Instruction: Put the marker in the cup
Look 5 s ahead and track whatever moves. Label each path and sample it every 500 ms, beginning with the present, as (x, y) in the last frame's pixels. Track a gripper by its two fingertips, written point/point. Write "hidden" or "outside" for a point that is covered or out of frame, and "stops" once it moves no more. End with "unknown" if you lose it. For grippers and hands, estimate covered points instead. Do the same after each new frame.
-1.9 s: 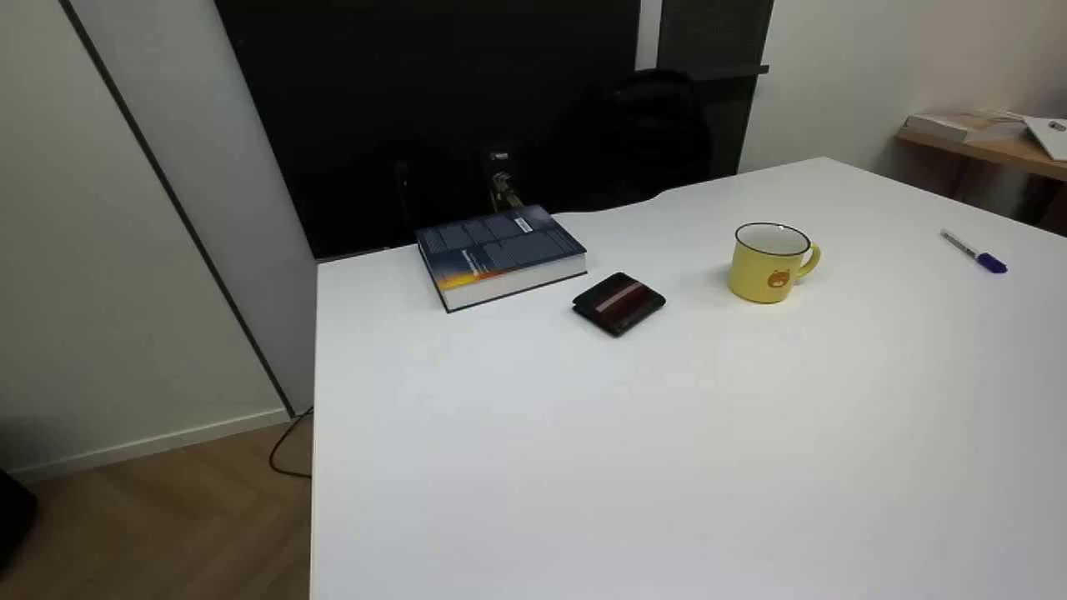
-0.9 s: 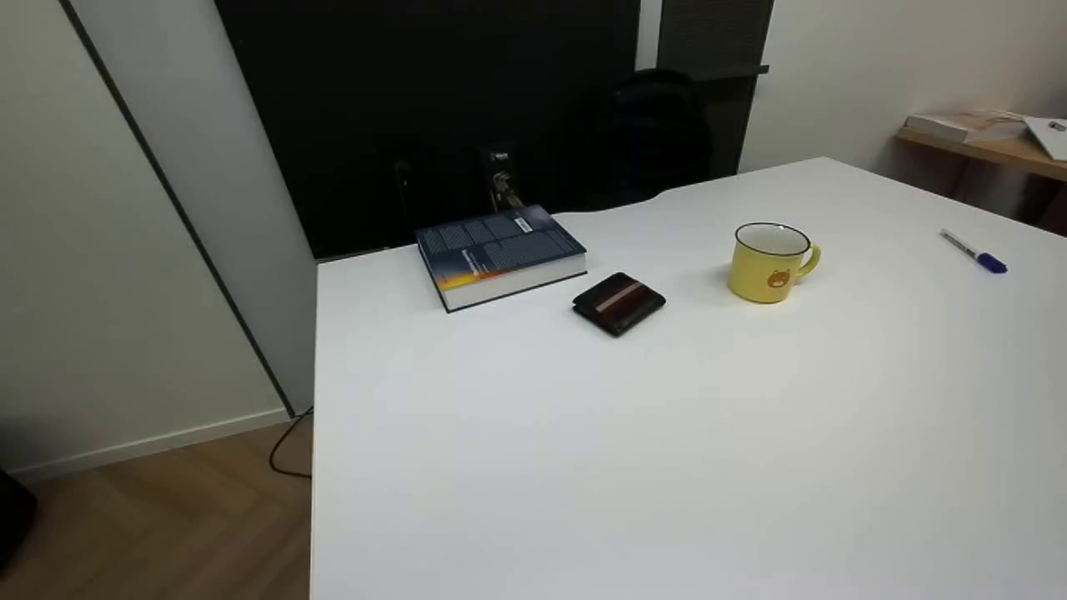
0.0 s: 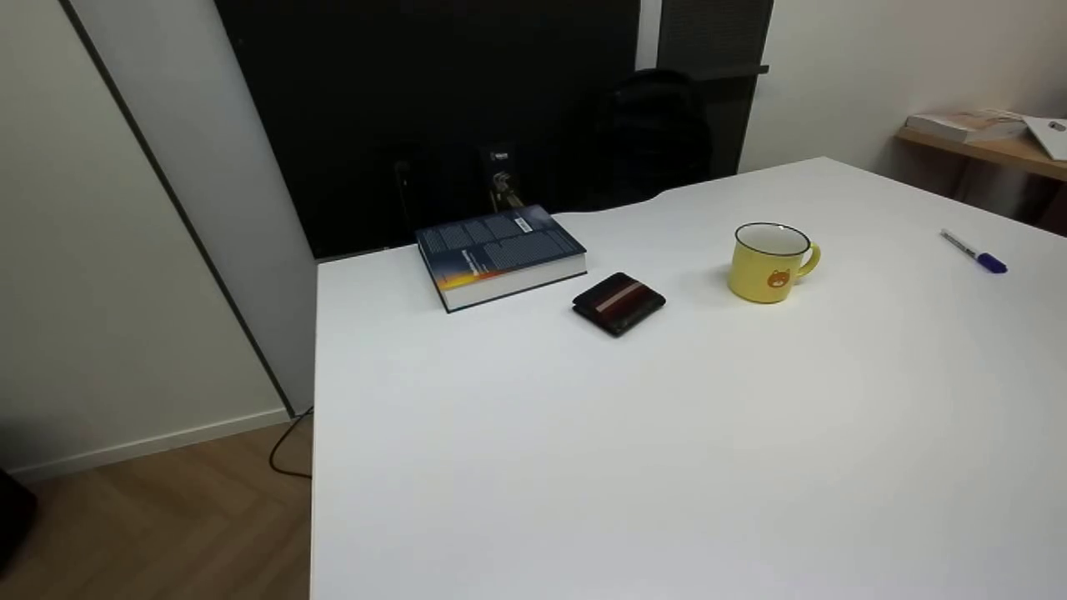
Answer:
gripper: outside outside outside outside outside outside outside outside/(1031, 128) (1041, 171)/(972, 172) (1030, 187)/(962, 189) (1030, 191)/(962, 194)

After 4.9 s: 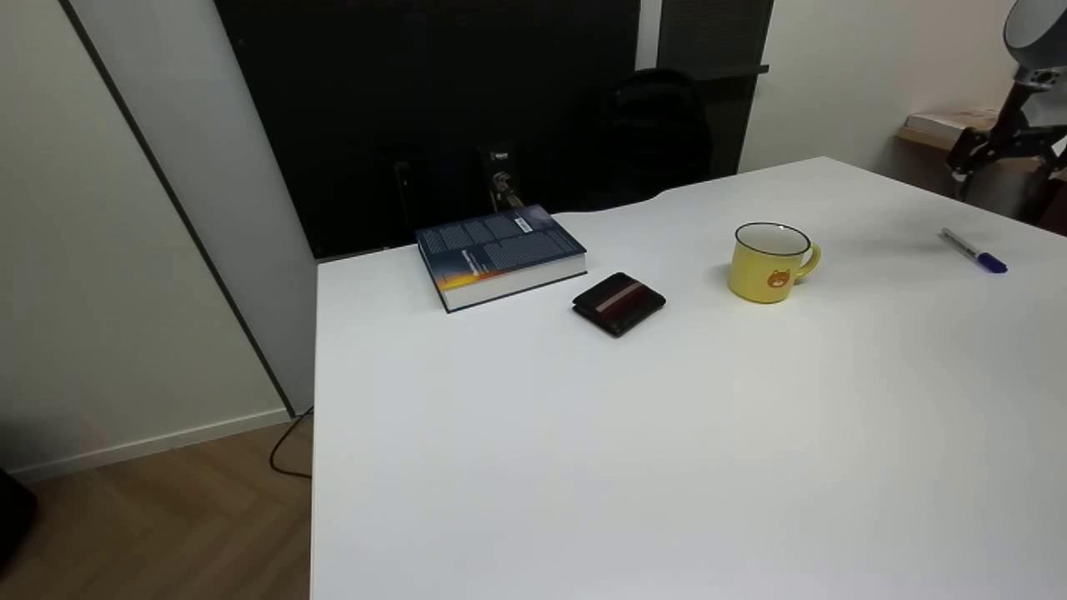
white marker with blue cap: (974, 250) (974, 250) (974, 250) (974, 250) (974, 250) (975, 250) (975, 250) (946, 246) (913, 230) (877, 193) (847, 154)
gripper: (1030, 189)/(962, 192) (1024, 200)/(958, 203) (1020, 215)/(955, 217) (1022, 227)/(956, 228) (1016, 236)/(952, 235) (999, 245)/(951, 244) (980, 246)/(965, 245) (963, 243)/(952, 244) (910, 230)/(899, 230) (877, 185)/(866, 186) (846, 146)/(837, 146)

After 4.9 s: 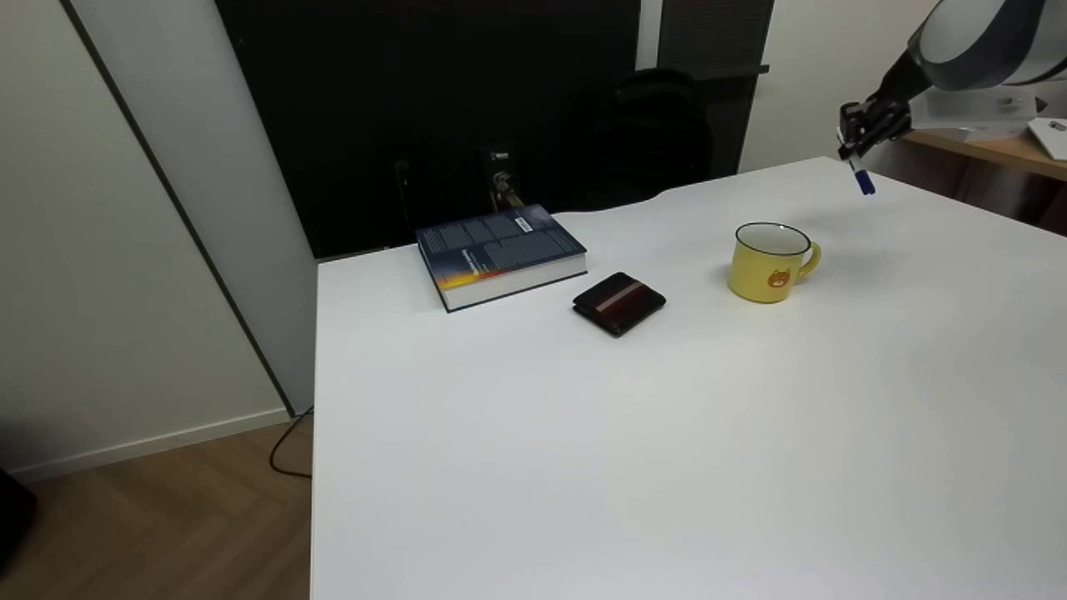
white marker with blue cap: (854, 162) (831, 134) (808, 106) (819, 136) (829, 180) (829, 215) (797, 173) (788, 164) (784, 161) (782, 160) (775, 153)
gripper: (854, 154)/(844, 154) (822, 111)/(813, 111) (799, 81)/(791, 80) (816, 133)/(808, 131) (825, 174)/(817, 171) (824, 211)/(816, 208) (794, 168)/(786, 164) (781, 157)/(774, 154) stops

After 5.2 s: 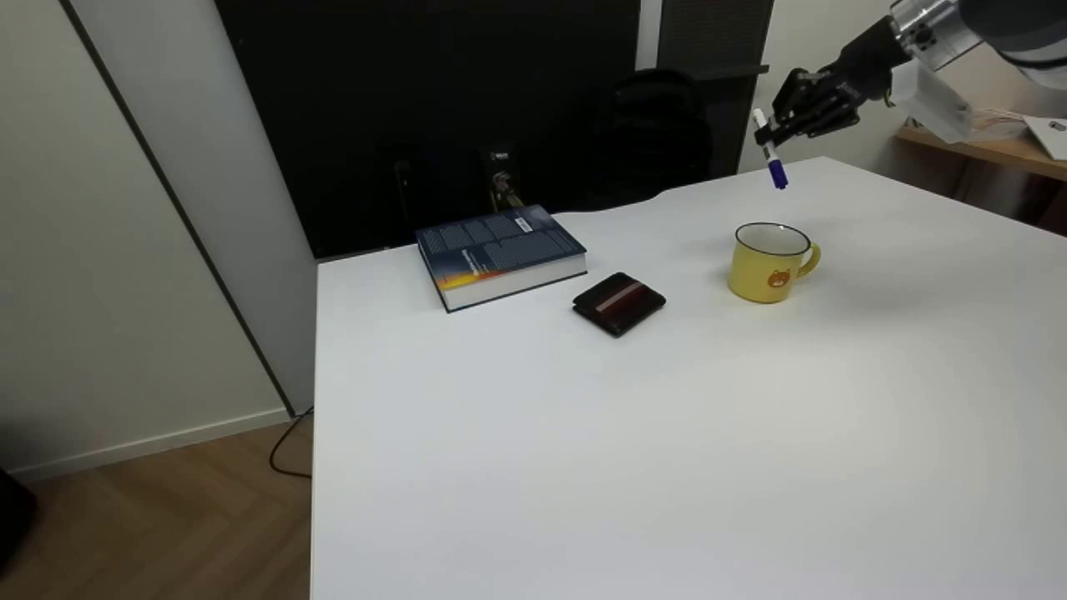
white marker with blue cap: (770, 148) (745, 151) (737, 172) (742, 184) (749, 191) (756, 196) (755, 206) (749, 219) (748, 225) (754, 236) (759, 245)
gripper: (767, 144)/(760, 141) (741, 143)/(734, 140) (736, 169)/(729, 167) (741, 182)/(735, 180) (747, 188)/(741, 186) (756, 191)/(749, 189) (754, 203)/(748, 201) (747, 216)/(741, 214) (755, 219)/(737, 213) (755, 218)/(722, 208) (740, 201)/(705, 193)

